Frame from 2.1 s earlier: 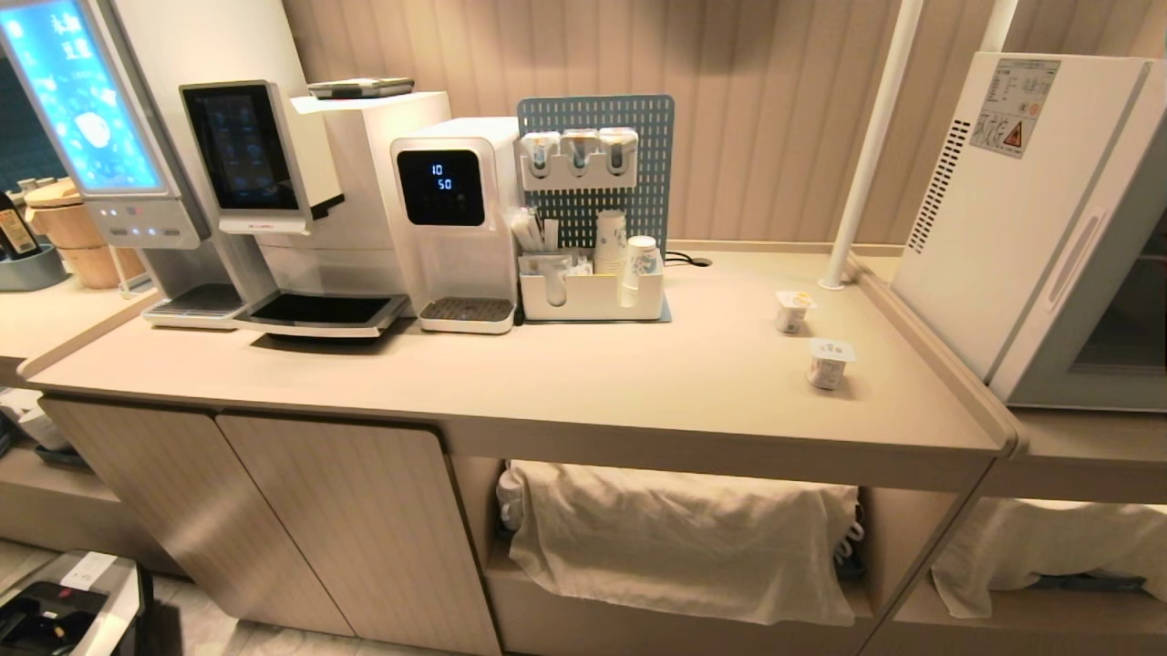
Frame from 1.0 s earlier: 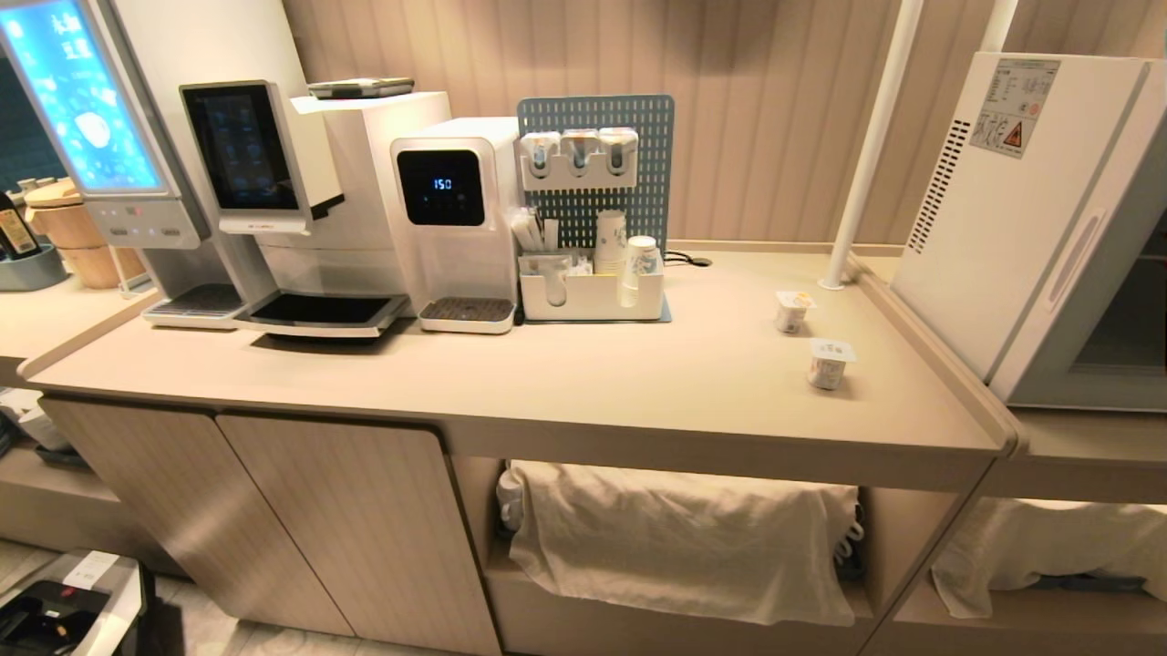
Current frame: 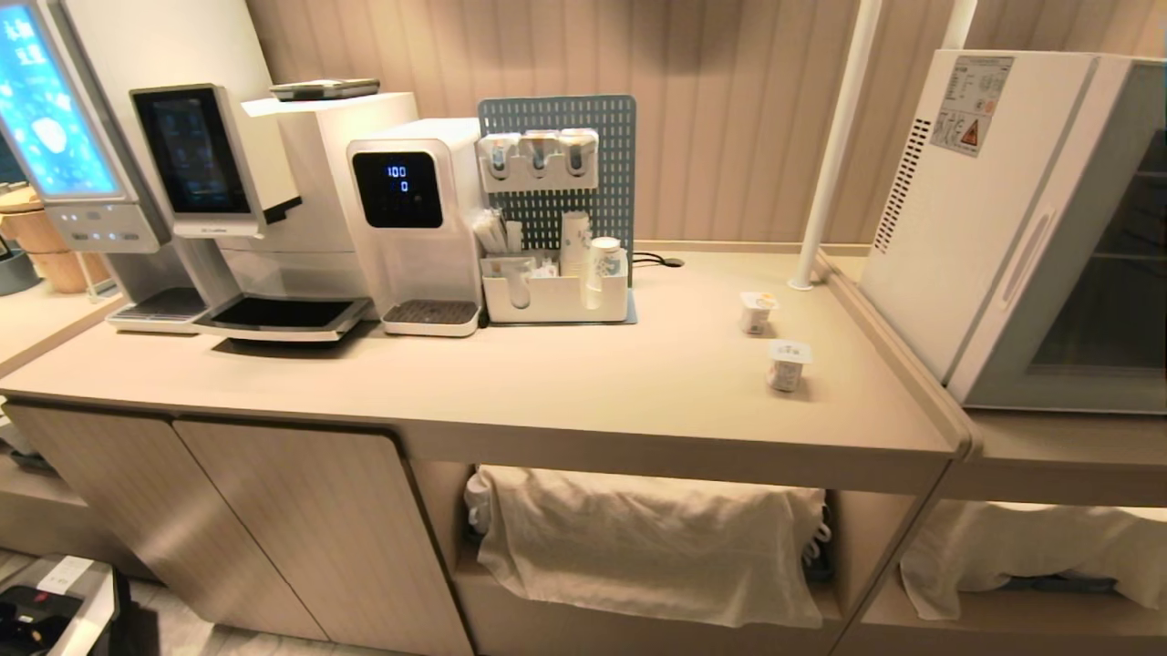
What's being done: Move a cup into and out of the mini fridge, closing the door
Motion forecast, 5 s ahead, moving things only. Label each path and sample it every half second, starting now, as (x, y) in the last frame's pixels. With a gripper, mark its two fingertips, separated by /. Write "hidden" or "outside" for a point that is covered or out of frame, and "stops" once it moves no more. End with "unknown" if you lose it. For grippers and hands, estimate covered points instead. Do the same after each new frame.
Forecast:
mini fridge glass door: (1087, 259) (1051, 249) (1028, 244) (1012, 244) (959, 242) (892, 242) (812, 242) (724, 243) (658, 245) (648, 249) (639, 253)
white yogurt cup with dark lettering: (788, 366) (731, 367) (695, 368) (673, 369) (608, 372) (542, 373) (479, 376) (416, 378) (369, 381) (359, 386) (348, 392)

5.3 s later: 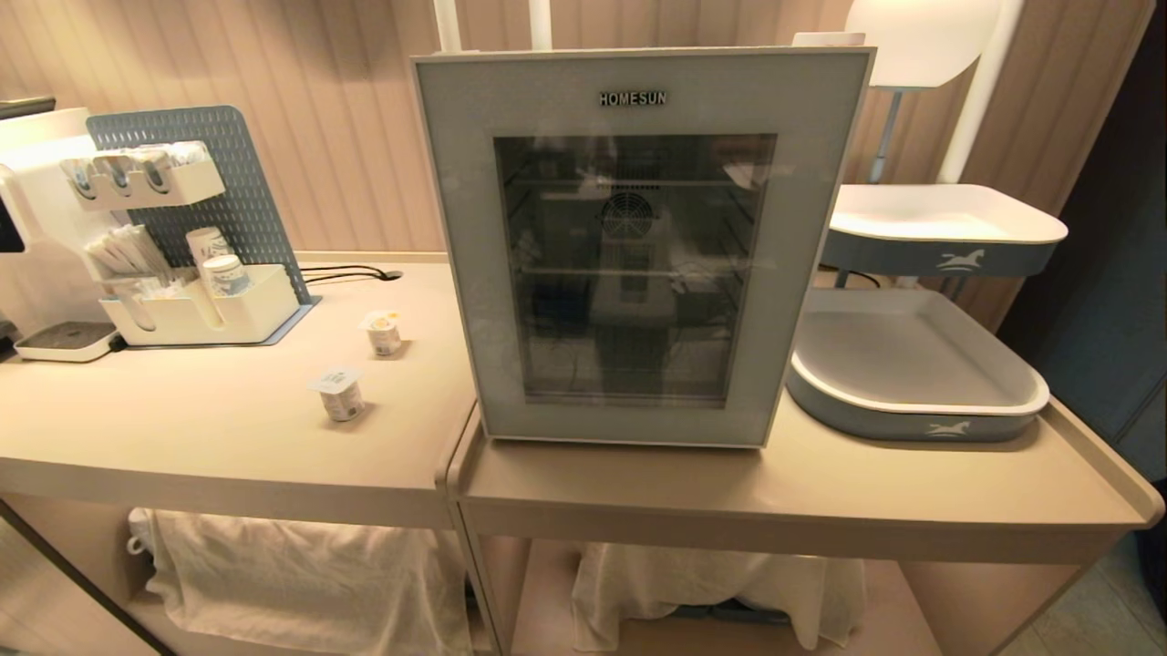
robot's left gripper: outside outside outside (252, 120)/(254, 118) (338, 243)/(335, 241) (413, 288)/(404, 290) (446, 301)/(442, 319) (437, 293)/(447, 316) (457, 295)/(467, 320) (469, 295)/(480, 323) (480, 305)/(491, 332)

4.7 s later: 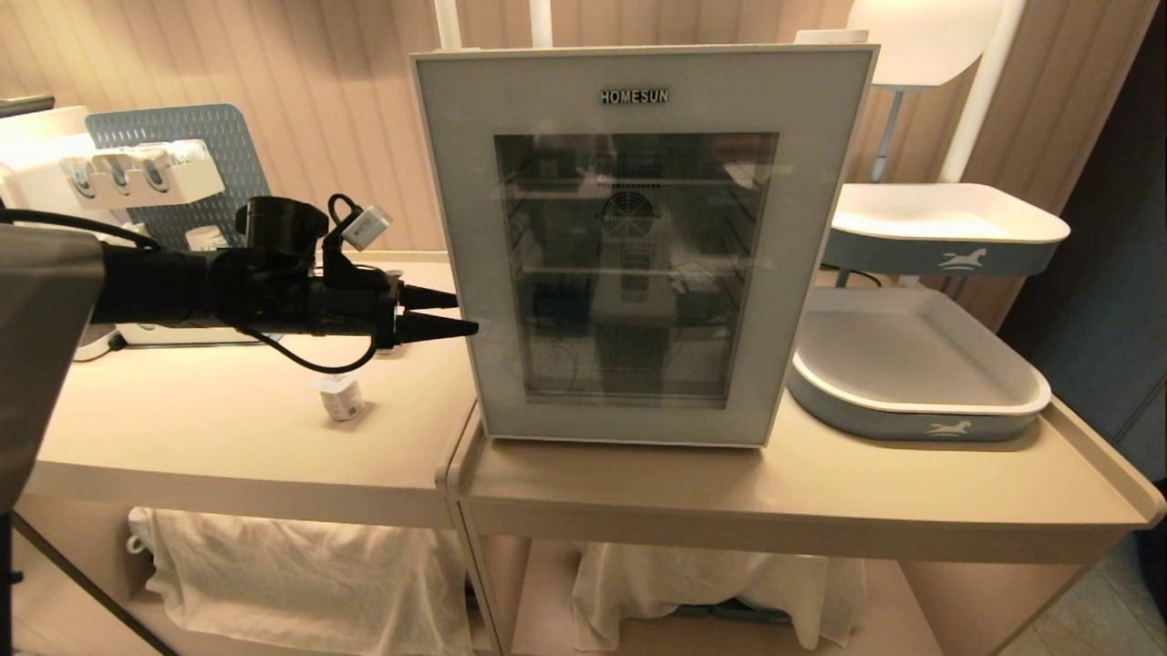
mini fridge glass door: (633, 255) (651, 262) (669, 269) (688, 277) (725, 310) (756, 334) (765, 341) (764, 341) (875, 348) (990, 345) (998, 324)
robot's left gripper: (472, 297)/(482, 324) (482, 310)/(490, 337) (486, 313)/(485, 343) (513, 337)/(501, 387) (539, 418)/(482, 573) (427, 574)/outside (503, 435)/outside (639, 357)/(664, 449) (800, 453)/(877, 635) (789, 446)/(935, 654) (381, 289)/(436, 283)

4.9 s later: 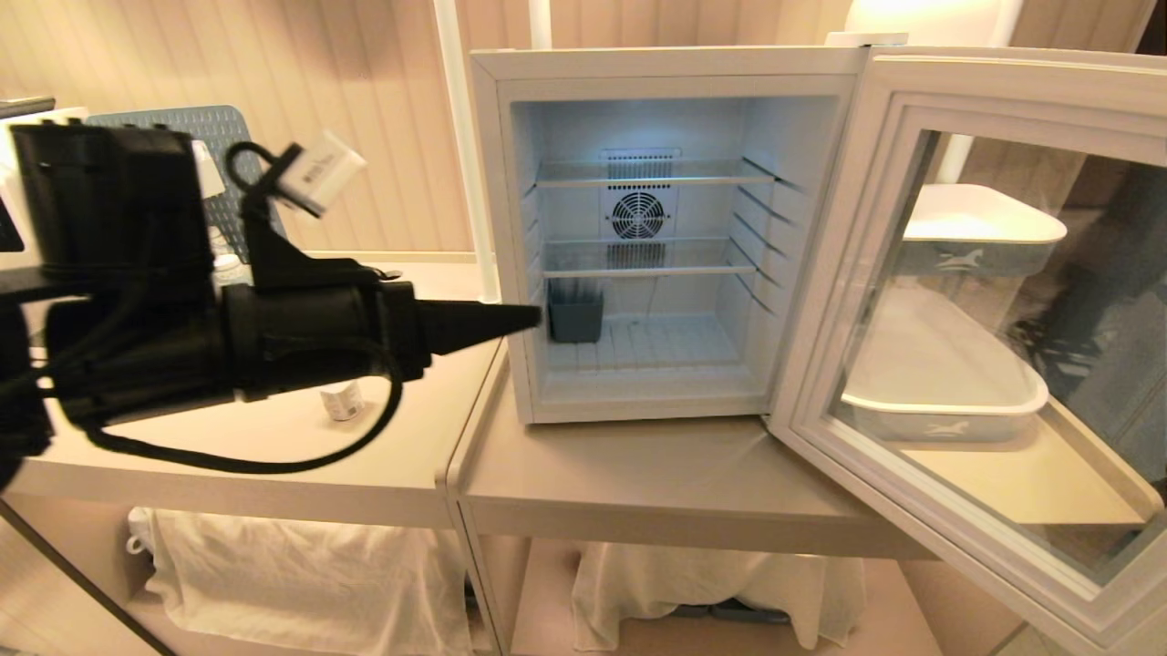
mini fridge glass door: (999, 328) (995, 313) (992, 298) (991, 293) (992, 296) (994, 299) (997, 299) (1014, 294) (1050, 290) (1085, 298) (1112, 328)
white yogurt cup with dark lettering: (341, 395) (341, 395) (341, 395) (341, 395) (341, 395) (341, 395) (346, 395) (374, 395) (438, 393) (503, 391) (569, 389)
robot's left gripper: (478, 299)/(542, 305) (33, 325)/(40, 323) outside outside outside outside stops

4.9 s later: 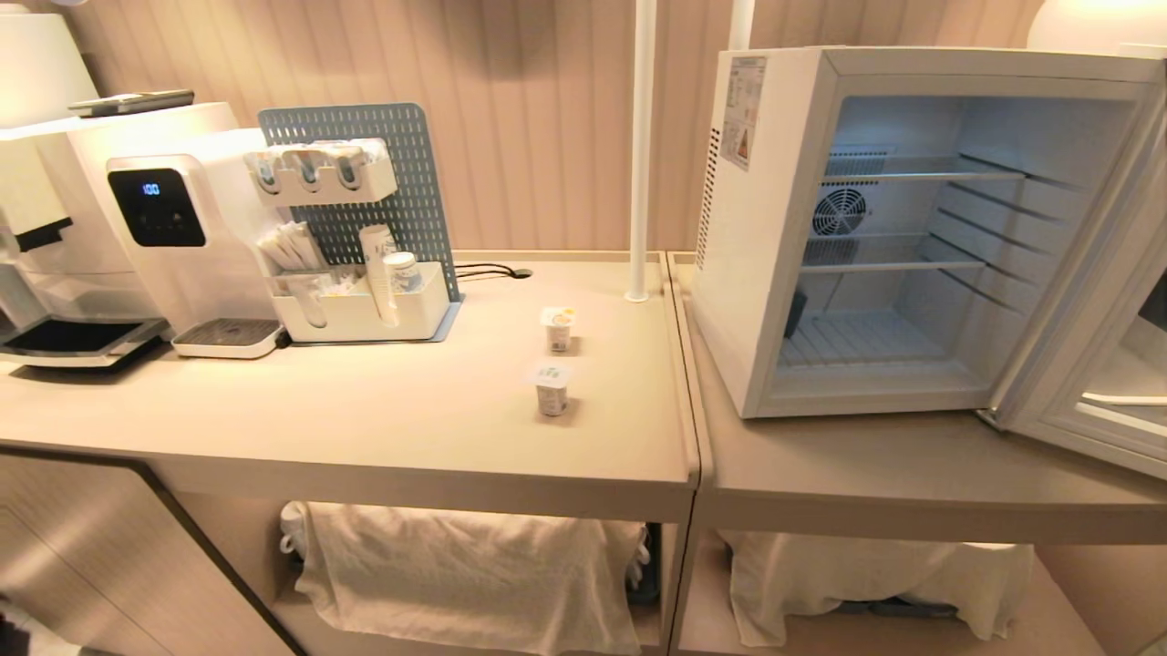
mini fridge glass door: (1107, 319) (1127, 353) (1148, 387) hidden hidden hidden hidden hidden hidden hidden hidden
white yogurt cup with dark lettering: (551, 390) (618, 387) (686, 384) (728, 396) (752, 419) (764, 431) (766, 436) stops
robot's right gripper: outside outside outside outside outside outside outside (952, 535)/(953, 534) (852, 505)/(853, 503) (812, 497)/(830, 473) (778, 483)/(804, 454)

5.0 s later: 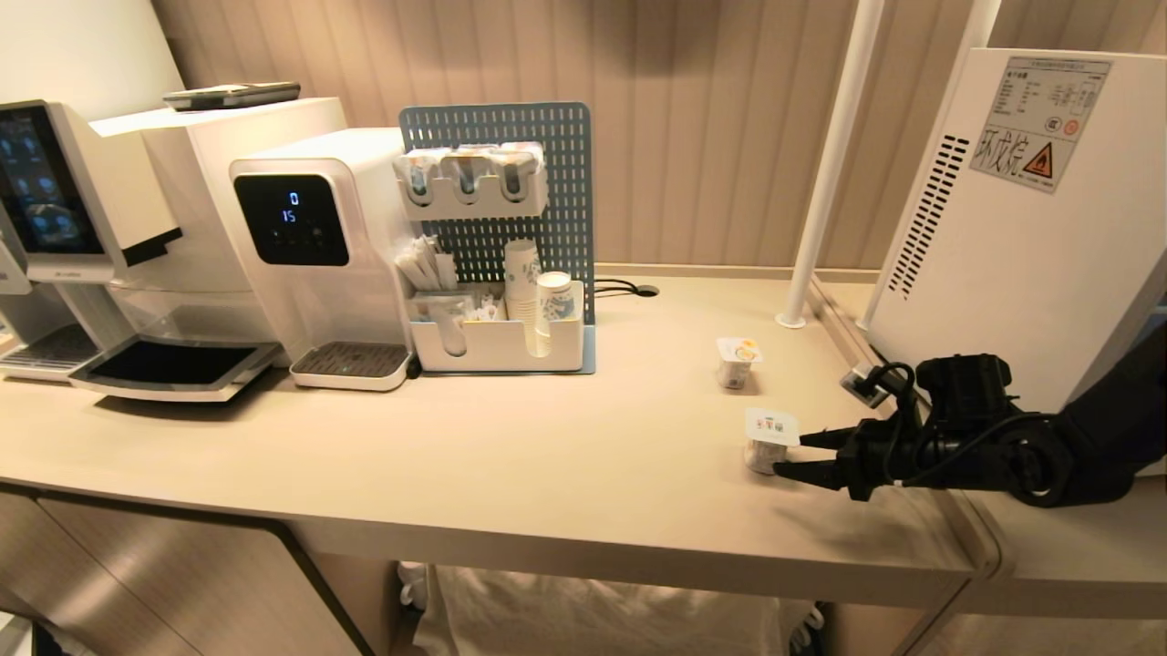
white yogurt cup with dark lettering: (770, 441) (770, 440) (771, 439) (770, 439) (778, 436) (878, 425) hidden hidden hidden hidden hidden
robot's right gripper: (778, 483)/(804, 454) (760, 465)/(792, 435) (750, 469)/(788, 438) (739, 459)/(779, 427) (752, 452)/(771, 439) (804, 450)/(826, 438) (1046, 447)/(1086, 443) outside outside stops

